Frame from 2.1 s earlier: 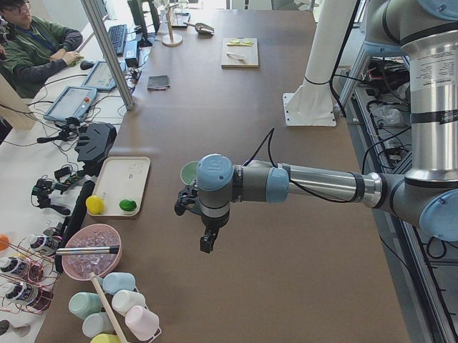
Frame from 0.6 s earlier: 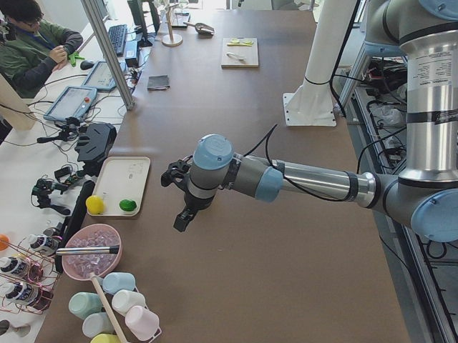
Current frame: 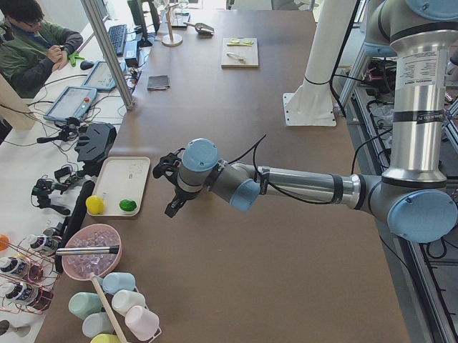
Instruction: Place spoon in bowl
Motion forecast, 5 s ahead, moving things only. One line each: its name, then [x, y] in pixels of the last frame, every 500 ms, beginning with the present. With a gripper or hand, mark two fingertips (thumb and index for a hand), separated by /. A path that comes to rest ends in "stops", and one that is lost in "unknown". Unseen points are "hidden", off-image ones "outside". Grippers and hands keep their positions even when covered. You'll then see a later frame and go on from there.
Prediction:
green bowl: hidden hidden [195, 175] hidden hidden hidden [216, 102] stops
robot's left gripper: [173, 212]/[190, 193] [181, 197]/[193, 179] [183, 193]/[192, 176] [188, 195]/[194, 184] [187, 173]/[187, 172] [196, 136]/[196, 136] [211, 116]/[211, 116] [213, 114]/[214, 111] [208, 120]/[212, 106] [195, 153]/[204, 138] [187, 176]/[199, 160]
robot's right gripper: [228, 10]/[226, 4] [223, 23]/[222, 17] [223, 28]/[222, 22] [223, 28]/[222, 22] [223, 28]/[222, 22] [223, 28]/[222, 22] [223, 29]/[222, 22] [223, 29]/[222, 23] [223, 31]/[222, 25] [223, 41]/[226, 35] [230, 52]/[236, 46]

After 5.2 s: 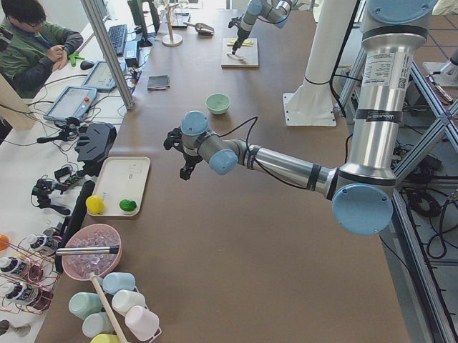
white spoon: [236, 56] [236, 56] [236, 56] [234, 60] [232, 64] [228, 70] [223, 81] [220, 90] [217, 99] stops
robot's left gripper: [188, 178]/[199, 161] [188, 179]/[199, 162] [188, 179]/[200, 163] [188, 179]/[200, 162] [188, 179]/[200, 163] [189, 179]/[200, 162] [189, 179]/[200, 162] [189, 180]/[200, 163] [189, 180]/[200, 163] [188, 181]/[199, 164] [176, 193]/[190, 175]
robot's right gripper: [232, 55]/[237, 49] [232, 57]/[237, 51] [232, 58]/[235, 54] [232, 58]/[233, 57] [229, 59]/[230, 59] [225, 70]/[226, 69] [219, 84]/[220, 83] [216, 92]/[217, 92] [212, 92]/[220, 90] [213, 73]/[223, 68] [217, 44]/[221, 36]

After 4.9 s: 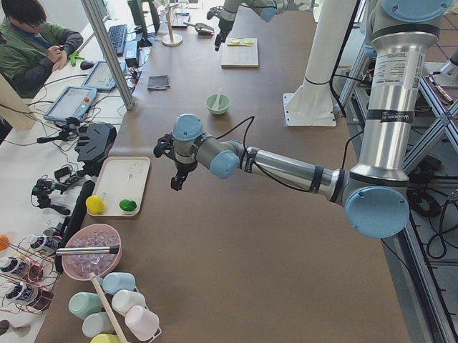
hand on the left: [58, 47]/[62, 51] [59, 46]/[63, 49] [59, 46]/[63, 49] [59, 46]/[63, 49] [53, 44]/[56, 44] [45, 40]/[45, 35] [38, 36]/[36, 28] [36, 35]/[36, 27] [40, 37]/[42, 30] [51, 40]/[55, 38] [63, 43]/[68, 45]
robot's left gripper: [179, 189]/[192, 171] [177, 206]/[192, 186] [196, 238]/[209, 214] [207, 247]/[218, 223] [211, 249]/[223, 224] stops
robot's right gripper: [216, 51]/[222, 43] [221, 23]/[221, 15] [234, 5]/outside [243, 1]/outside stops

